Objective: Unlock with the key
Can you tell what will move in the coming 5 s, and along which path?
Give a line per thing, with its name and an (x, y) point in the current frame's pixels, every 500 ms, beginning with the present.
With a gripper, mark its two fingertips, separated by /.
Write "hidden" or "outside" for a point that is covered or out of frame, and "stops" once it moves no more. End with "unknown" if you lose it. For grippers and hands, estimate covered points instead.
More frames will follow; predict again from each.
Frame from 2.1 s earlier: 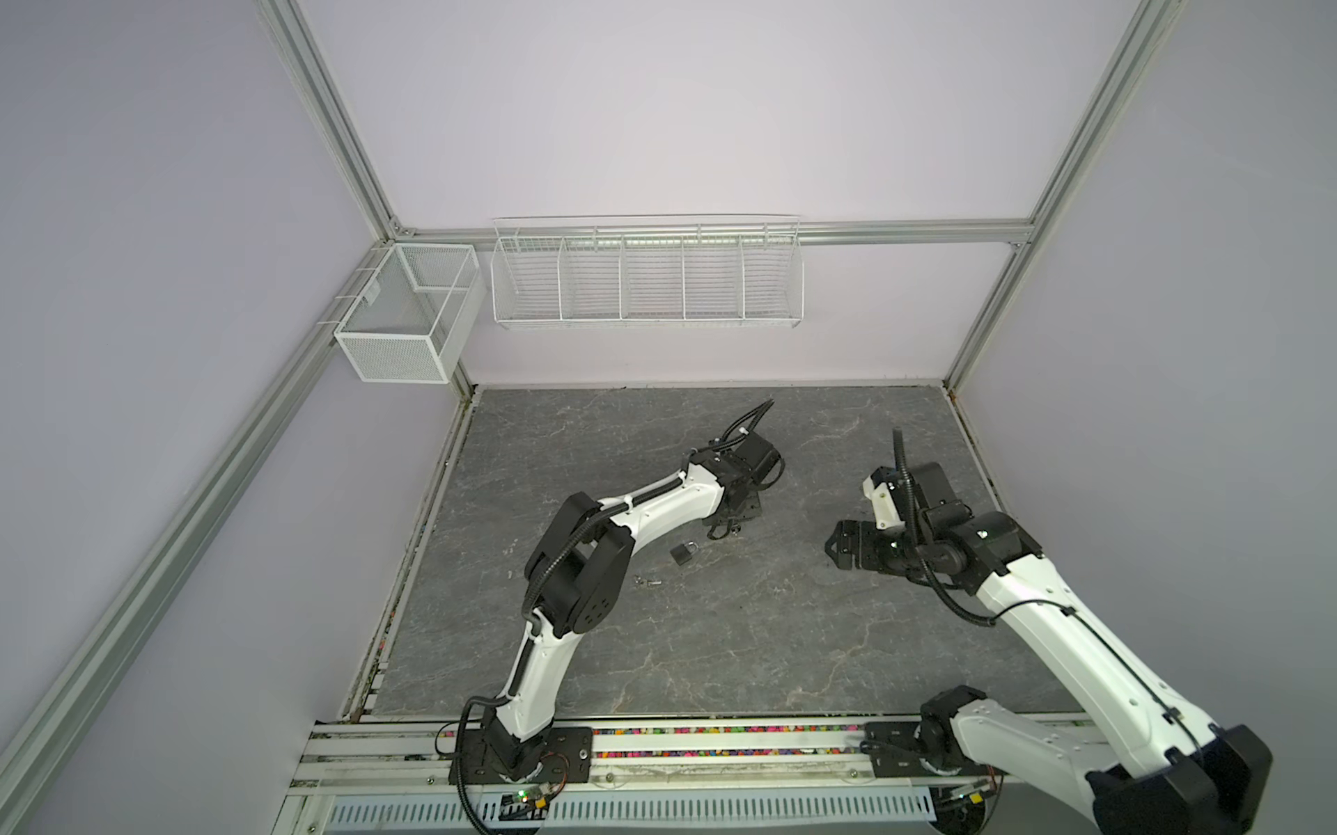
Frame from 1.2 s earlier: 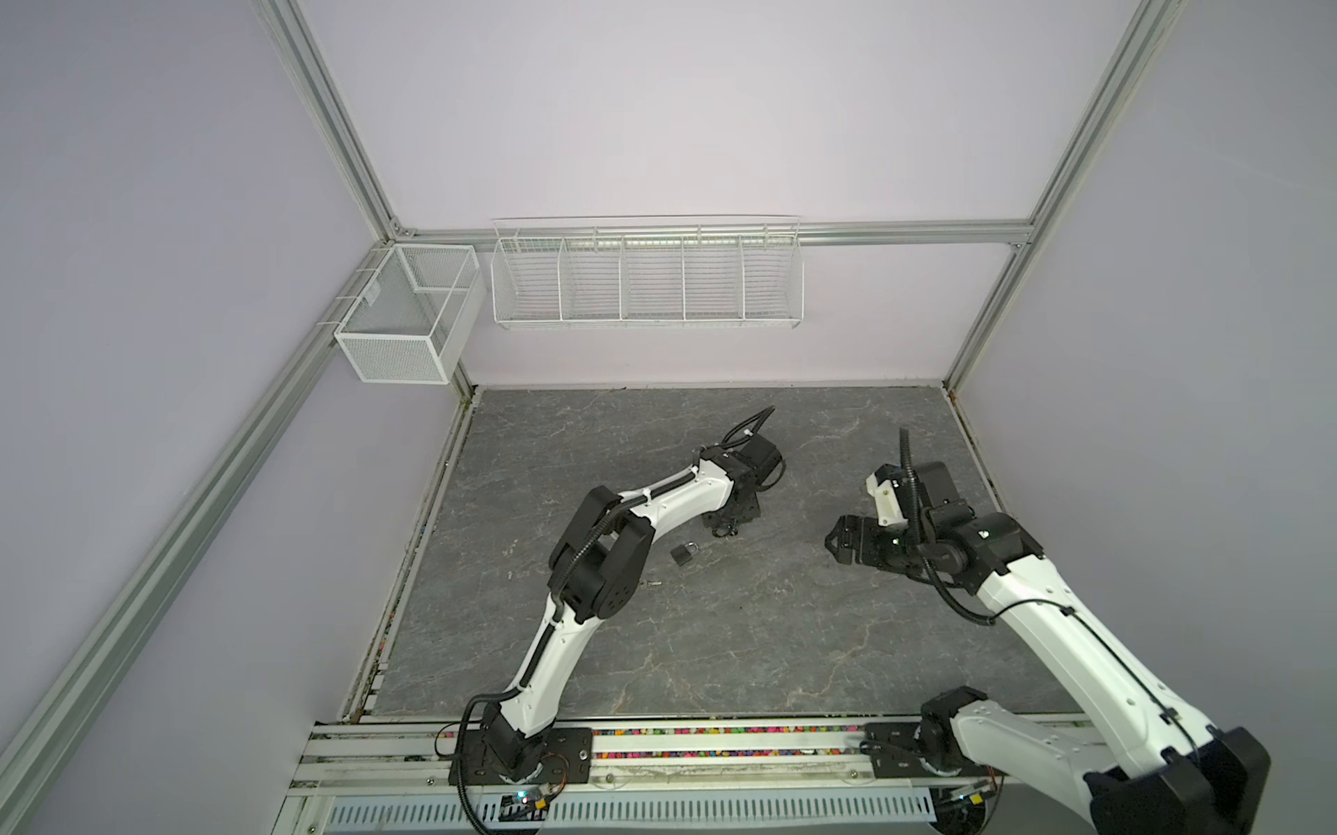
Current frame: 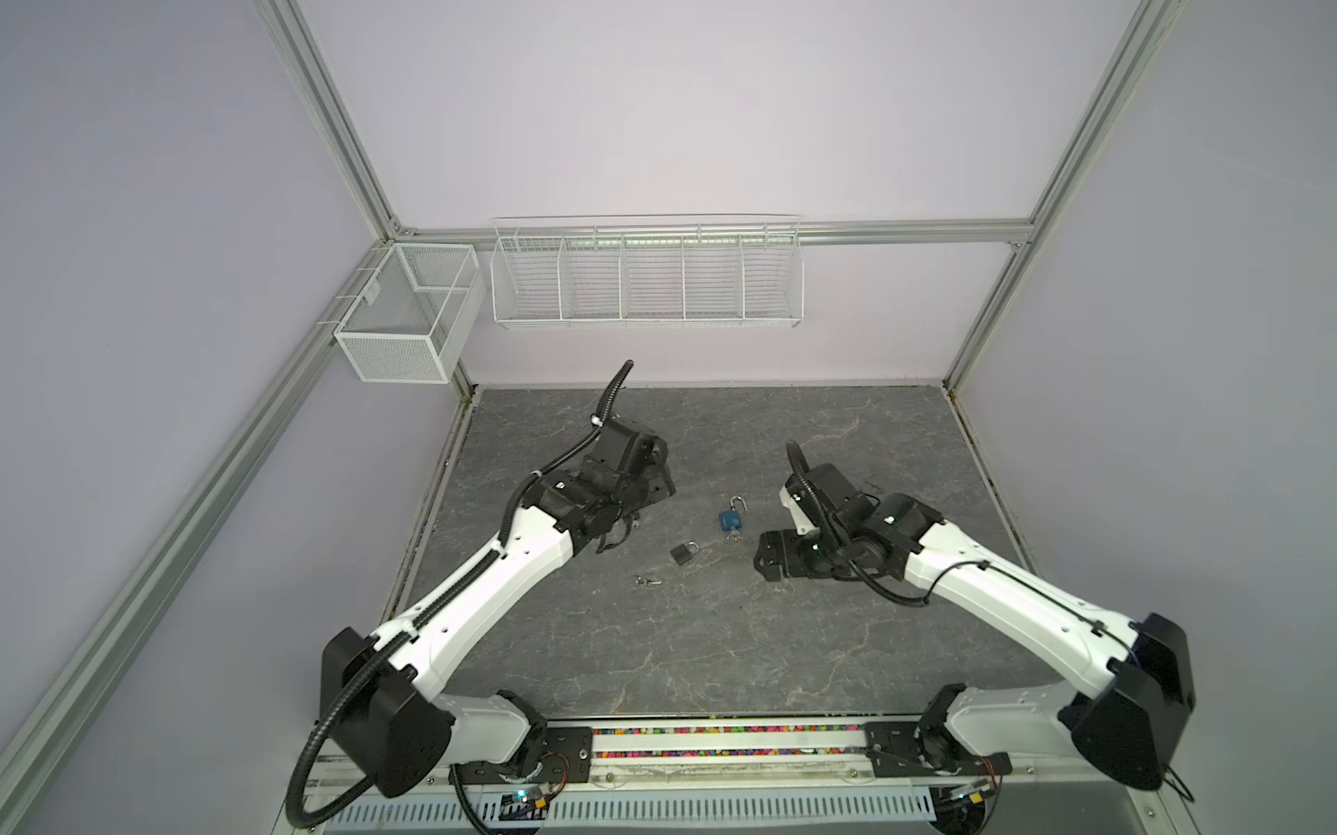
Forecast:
small silver key: (648, 580) (648, 580) hidden hidden hidden hidden hidden hidden hidden hidden (696, 467)
robot's left gripper: (633, 484)/(666, 471) (563, 500)/(596, 483) (544, 528)/(573, 507) (540, 536)/(568, 513) (538, 540)/(566, 517) (535, 541)/(562, 517) (541, 533)/(567, 509) (579, 524)/(596, 499) (645, 504)/(655, 477) (677, 476)/(678, 445) (681, 465)/(687, 439)
robot's right gripper: (756, 565)/(803, 563) (660, 580)/(705, 574) (629, 584)/(653, 575) (631, 586)/(644, 579) (633, 585)/(641, 580) (636, 582)/(640, 580) (644, 574)/(646, 572) (684, 543)/(686, 542) (723, 502)/(725, 502) (708, 479)/(710, 479) (700, 462)/(702, 462)

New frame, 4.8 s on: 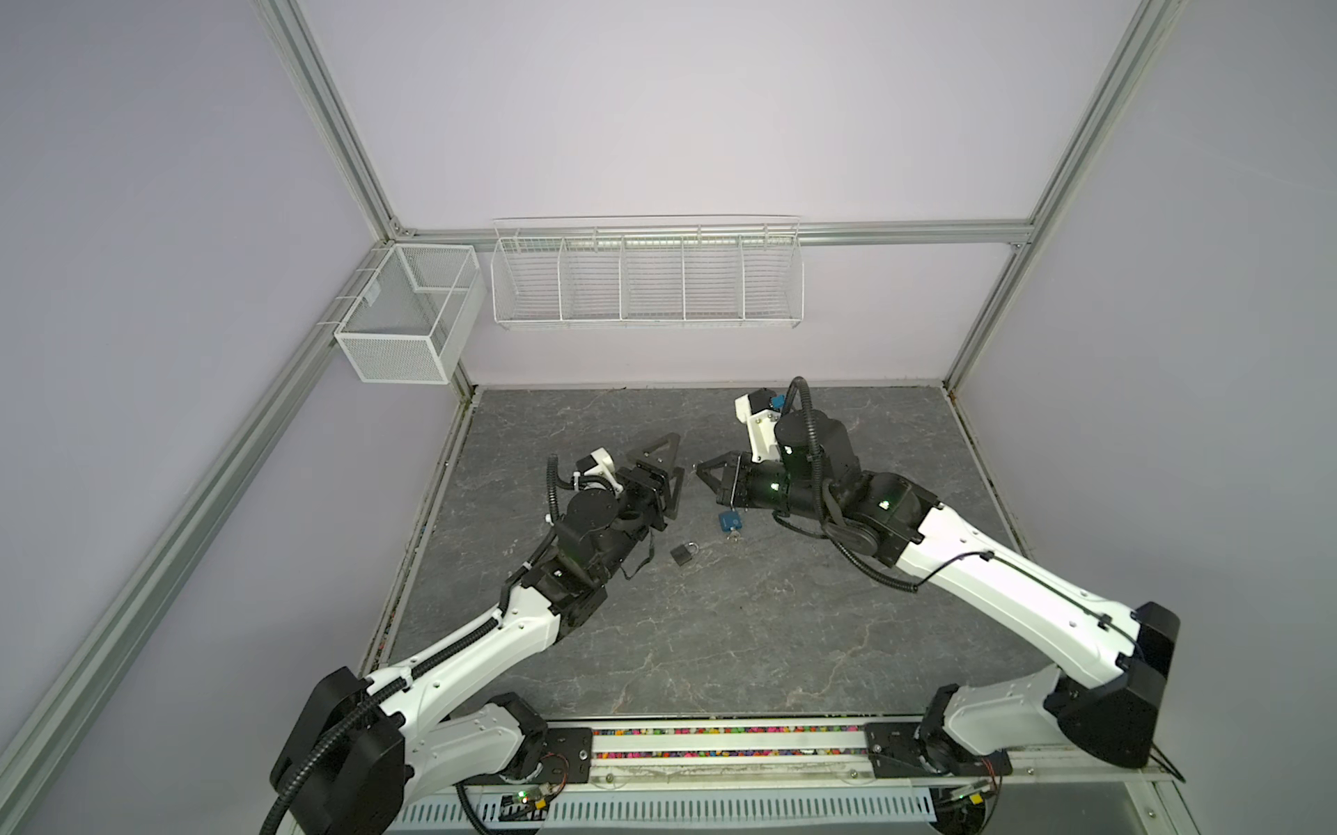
small silver key: (694, 468) (700, 467) (706, 466) (714, 465) (722, 463) (727, 462) (733, 471) (733, 499) (736, 497) (741, 494) (746, 491)
robot's left gripper: (680, 469)/(677, 437) (683, 455)/(705, 454) (700, 469)/(723, 492) (722, 469)/(735, 486) (725, 471)/(733, 482) (728, 474)/(729, 476) (731, 488)/(732, 490) (745, 500)/(746, 503) stops
robot's right gripper: (698, 469)/(699, 469) (712, 461)/(713, 461) (718, 455)/(720, 456) (717, 465)/(719, 466) (726, 459)/(728, 459) (729, 461)/(731, 461) (734, 461)/(756, 459) (735, 497)/(751, 482) (741, 495)/(750, 484) stops

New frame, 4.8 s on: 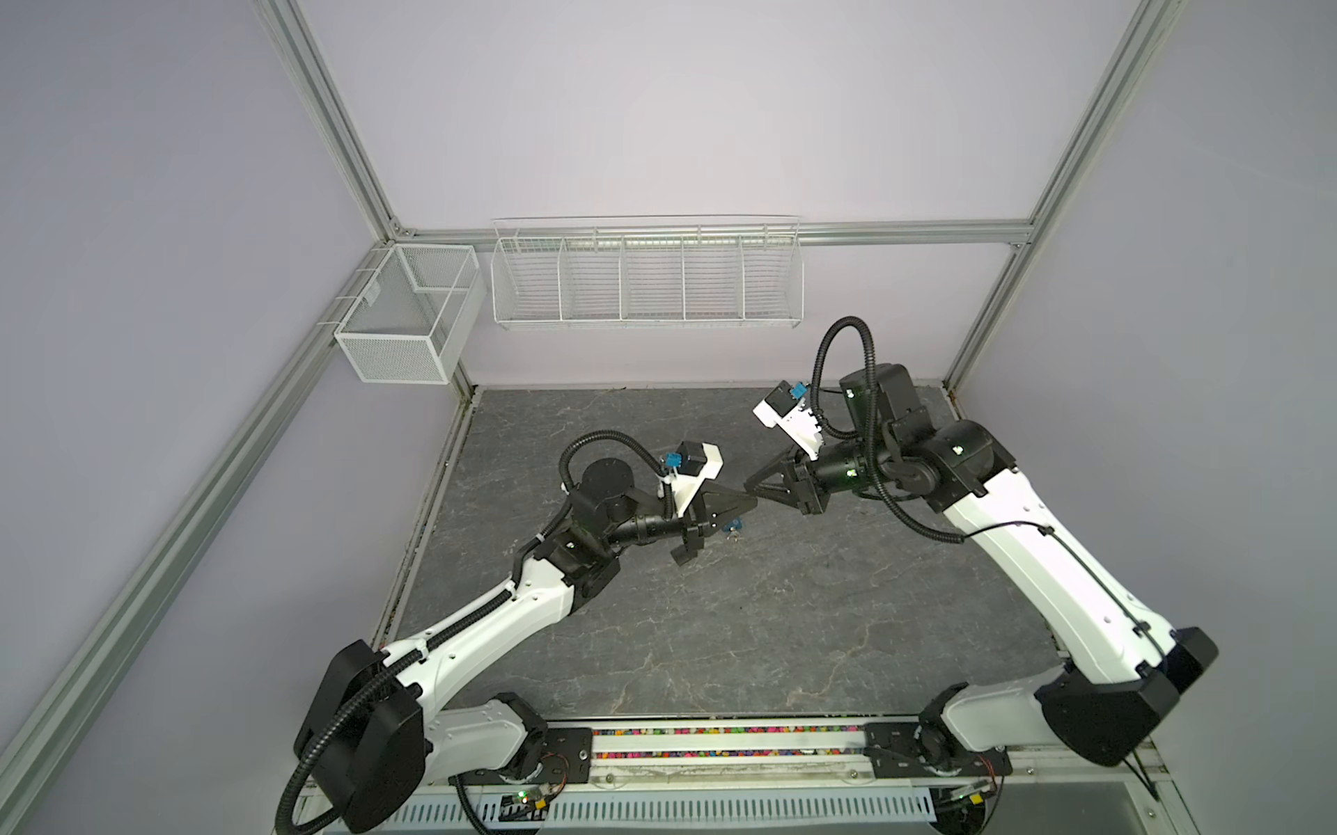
small silver key: (746, 491) (747, 492) (749, 490) (750, 490) (753, 484) (758, 472) (757, 462) (749, 455) (740, 441) stops
robot's left gripper: (754, 500)/(755, 502) (757, 502)/(758, 505) (757, 503)/(757, 505) (760, 498)/(761, 500) (760, 496)/(761, 498) (759, 487)/(760, 489) (730, 448)/(746, 469) (723, 438)/(734, 435) (722, 433)/(727, 426) (731, 431)/(732, 430) (732, 423)/(733, 422)
robot's right gripper: (747, 489)/(749, 486) (747, 494)/(751, 488) (752, 488)/(753, 487) (752, 489)/(756, 482) (755, 485)/(756, 482) (757, 475)/(758, 473) (768, 456)/(769, 456) (756, 446)/(757, 446) (744, 429)/(745, 429) (739, 428)/(740, 429) (761, 425)/(772, 432)

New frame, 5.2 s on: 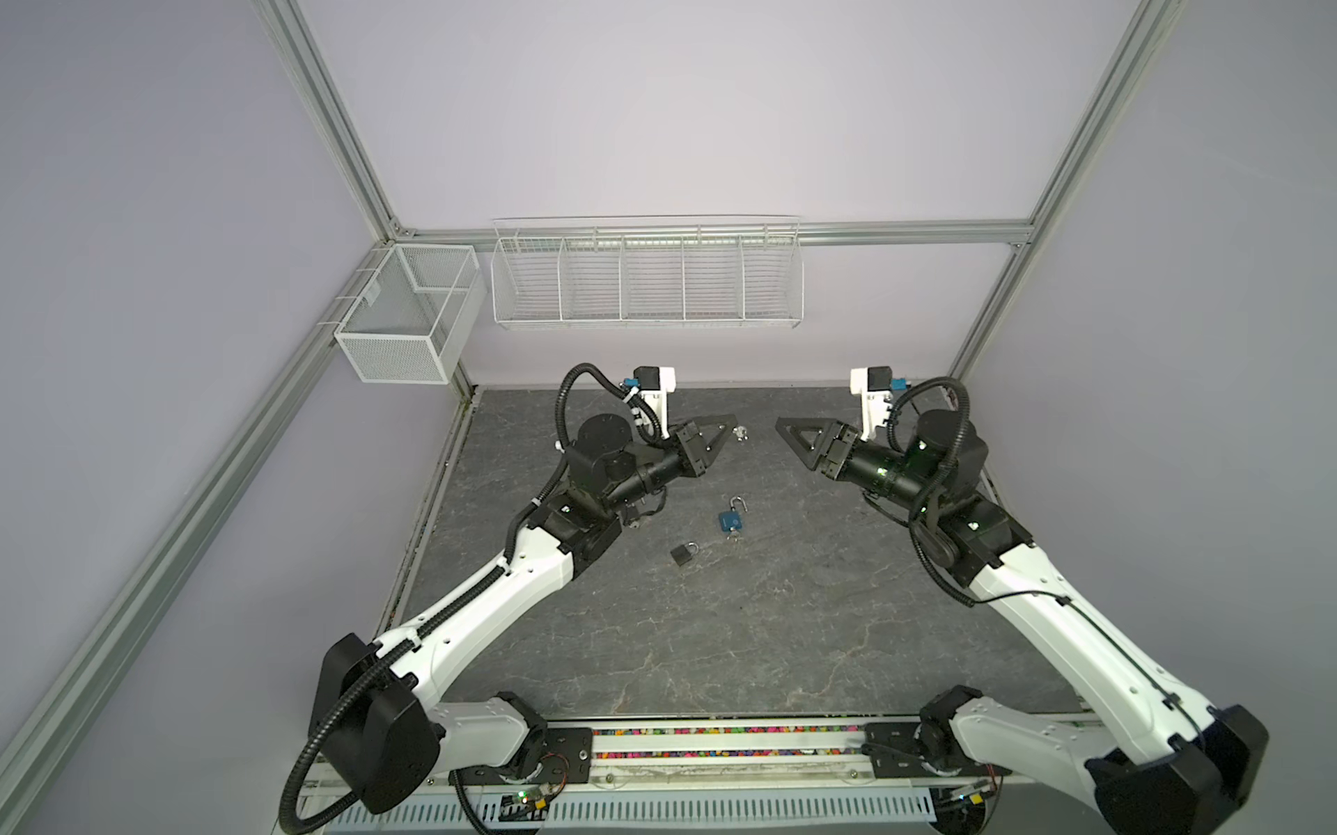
small silver key: (739, 432) (754, 468) (752, 475) (754, 476) (754, 478) (752, 497) (750, 520) (748, 543) stops
robot's left gripper: (734, 422)/(735, 421) (751, 453)/(753, 454) (757, 461)/(758, 462) (758, 459)/(759, 460) (759, 459)/(760, 460) (751, 449)/(762, 458) (681, 472)/(707, 471) (669, 535)/(698, 536) (675, 538)/(703, 541) (678, 555)/(708, 557) (680, 561)/(708, 560)
robot's right gripper: (776, 424)/(789, 429) (758, 470)/(762, 462) (755, 478)/(756, 472) (753, 480)/(754, 477) (754, 479)/(755, 477) (757, 478)/(758, 477) (752, 510)/(753, 509) (753, 555)/(755, 555) stops

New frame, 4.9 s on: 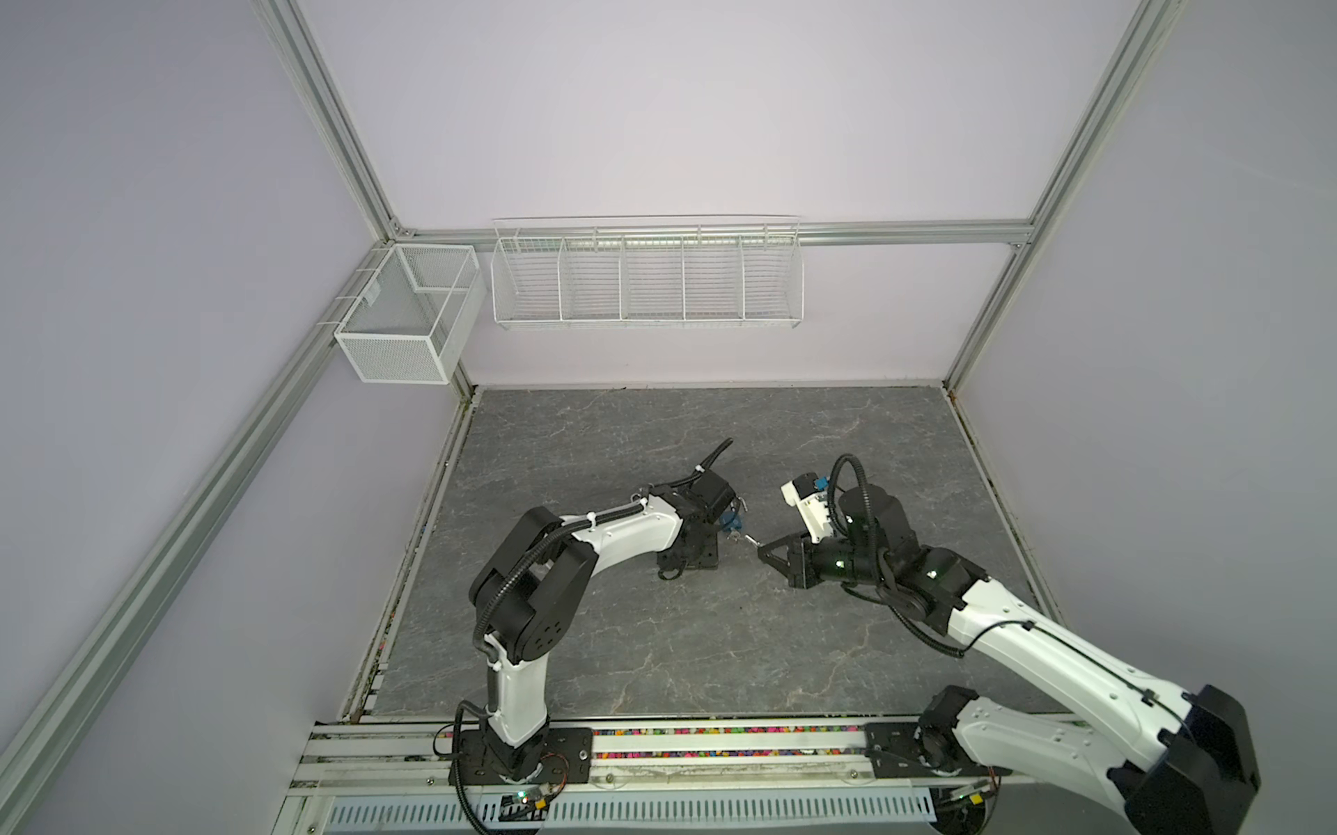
small silver key: (752, 541) (756, 543) (756, 545) (747, 553) (735, 548) (714, 531) (704, 523) stops
robot's left gripper: (679, 562)/(707, 561) (682, 559)/(706, 558) (688, 559)/(704, 559) (689, 545)/(704, 542) (690, 515)/(704, 506) (682, 511)/(692, 498) stops
robot's right gripper: (758, 553)/(760, 553) (762, 556)/(764, 555) (764, 556)/(766, 555) (761, 565)/(763, 564) (738, 561)/(740, 561) (713, 536)/(715, 536) (703, 531)/(705, 531) stops

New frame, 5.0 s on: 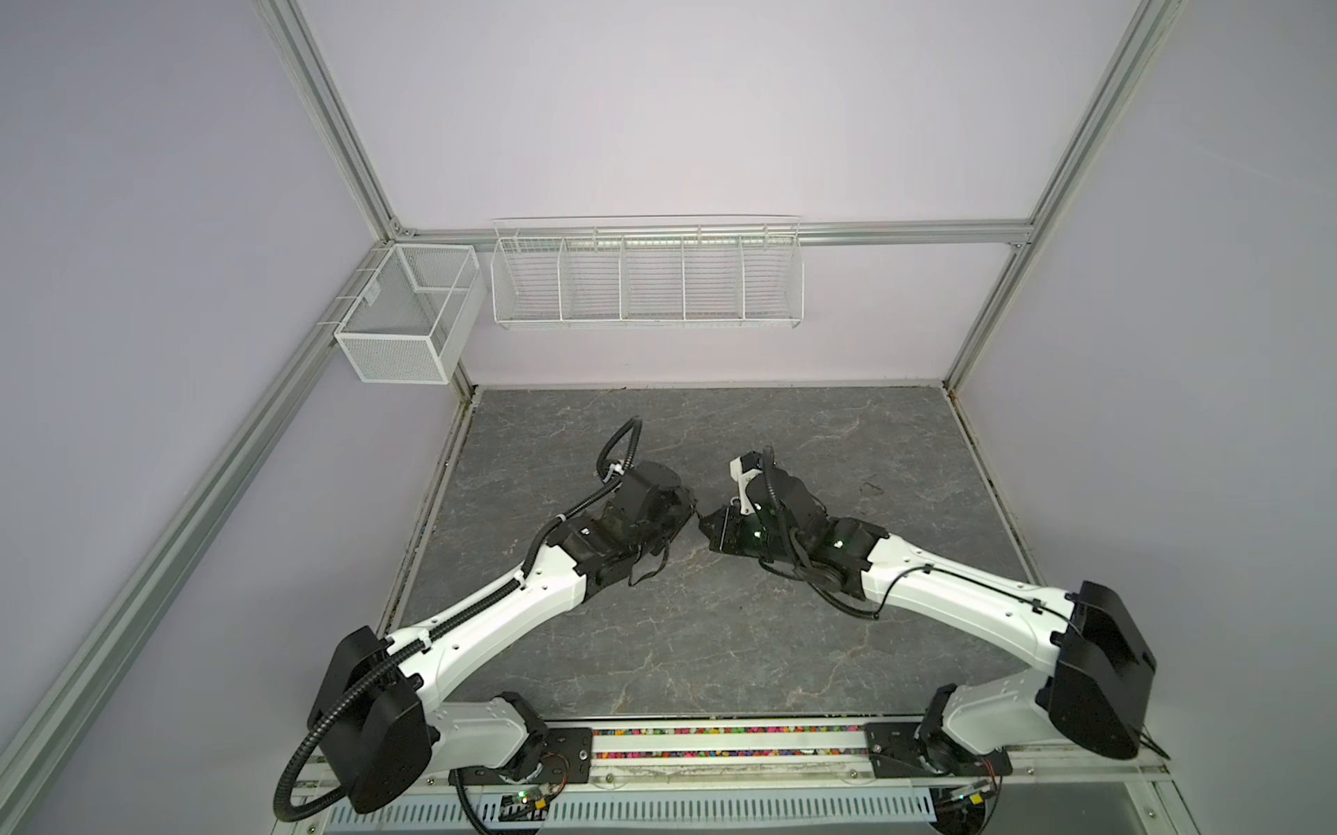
small silver key: (698, 516) (700, 510) (701, 504) (699, 497) (695, 492) (691, 487) (689, 481) (698, 482) (706, 482) stops
small black padlock: hidden hidden (696, 497) (694, 490) (690, 481) (684, 474) (681, 468) (691, 469) (700, 468) stops
robot's left gripper: (681, 507)/(690, 494) (681, 505)/(690, 492) (688, 502)/(697, 489) (687, 496)/(695, 483) (690, 489)/(697, 476) (680, 486)/(687, 473) (680, 474)/(686, 461) (692, 478)/(698, 466) (701, 475)/(708, 462) stops
robot's right gripper: (700, 523)/(701, 524) (701, 520)/(703, 520) (701, 509)/(703, 509) (699, 503)/(700, 503) (699, 496)/(700, 497) (691, 494)/(692, 495) (689, 482)/(690, 483) (702, 489)/(704, 489) (707, 484)/(709, 484) stops

